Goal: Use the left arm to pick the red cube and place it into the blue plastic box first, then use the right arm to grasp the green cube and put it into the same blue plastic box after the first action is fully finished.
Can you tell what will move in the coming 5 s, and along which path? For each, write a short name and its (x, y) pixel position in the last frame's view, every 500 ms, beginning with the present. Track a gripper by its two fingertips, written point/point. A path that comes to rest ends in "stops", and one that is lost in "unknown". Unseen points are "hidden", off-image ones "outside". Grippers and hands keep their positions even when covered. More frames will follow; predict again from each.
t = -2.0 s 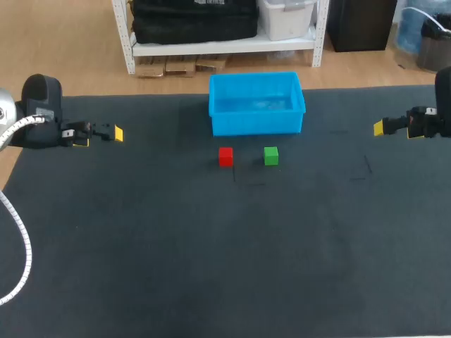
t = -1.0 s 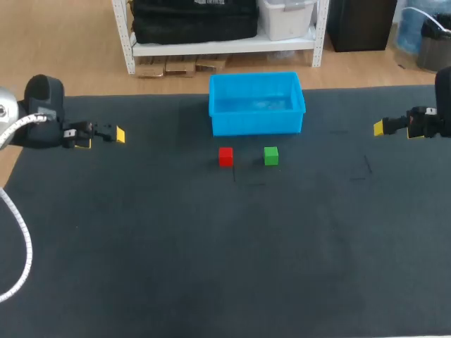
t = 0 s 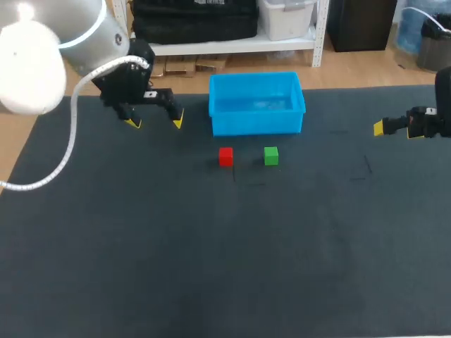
robot's left gripper: (138, 124)/(176, 125) (143, 130)/(181, 133) (168, 129)/(207, 129) (190, 130)/(230, 129) (201, 128)/(240, 129) (202, 130)/(241, 128) (203, 148)/(241, 144) (205, 157)/(242, 152) (204, 162)/(241, 157) (205, 160)/(241, 157) (215, 161)/(234, 160)

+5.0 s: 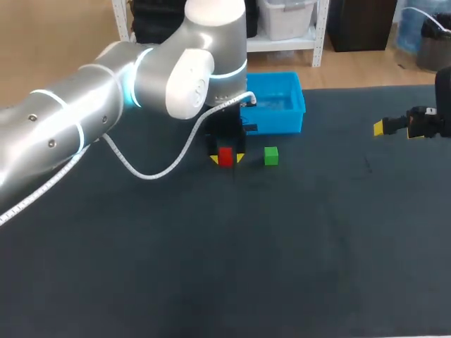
red cube: (225, 157) (227, 154) (226, 130) (222, 118) (217, 111) (217, 111) (220, 106) (223, 97) (227, 87) (230, 89) (230, 94)
robot's left gripper: (215, 161)/(234, 160) (219, 160)/(231, 159) (218, 136)/(231, 135) (214, 124)/(228, 124) (210, 112)/(223, 115) (212, 114)/(225, 117) (215, 110)/(227, 114) (218, 97)/(229, 101) (223, 89)/(234, 92) (227, 91)/(237, 94) (226, 95)/(237, 99)

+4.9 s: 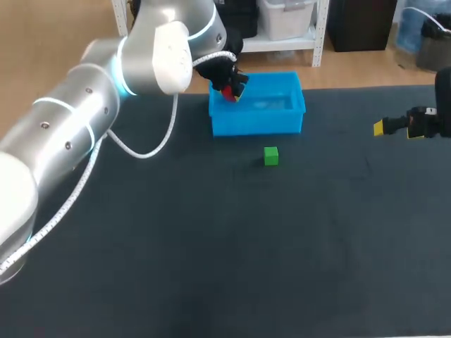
red cube: (230, 93) (231, 99) (233, 106) (234, 110) stops
robot's left gripper: (226, 94)/(236, 97) (228, 100)/(238, 103) (222, 93)/(247, 101) (222, 81)/(251, 92) (214, 78)/(246, 90) (204, 95)/(237, 109) (182, 121)/(216, 137) (173, 134)/(207, 149) (164, 137)/(197, 150) (152, 145)/(186, 156) (152, 145)/(186, 157)
robot's right gripper: (375, 133)/(407, 135) (375, 133)/(407, 135) (375, 133)/(407, 135) (375, 133)/(407, 135) (375, 133)/(407, 135) (375, 133)/(407, 135) (375, 133)/(407, 135) (375, 133)/(407, 135) (375, 133)/(407, 135) (375, 133)/(407, 135) (358, 133)/(390, 130)

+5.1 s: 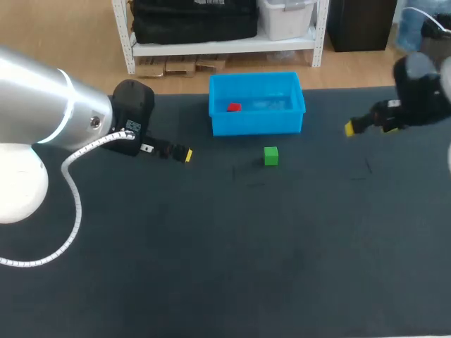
robot's right gripper: (348, 134)/(381, 131) (312, 143)/(348, 139) (311, 143)/(348, 138) (293, 142)/(332, 143) (270, 153)/(309, 151) (260, 154)/(298, 152) (256, 158)/(293, 156) (255, 159)/(291, 156) (254, 160)/(289, 155) (259, 160)/(282, 157) (266, 155)/(278, 154)

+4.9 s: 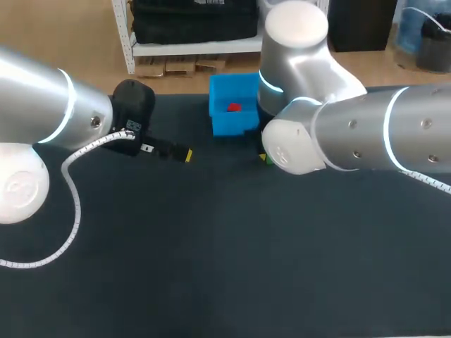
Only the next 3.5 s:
green cube: (273, 155) (276, 127) (286, 104) (288, 94) (290, 95) (286, 89) (280, 90) (276, 91)
robot's right gripper: (266, 158)/(278, 156) (268, 129)/(280, 128) (277, 107)/(290, 107) (277, 95)/(290, 96) (281, 96)/(294, 96) (278, 90)/(290, 91) (272, 90)/(283, 91) (267, 92)/(278, 93)

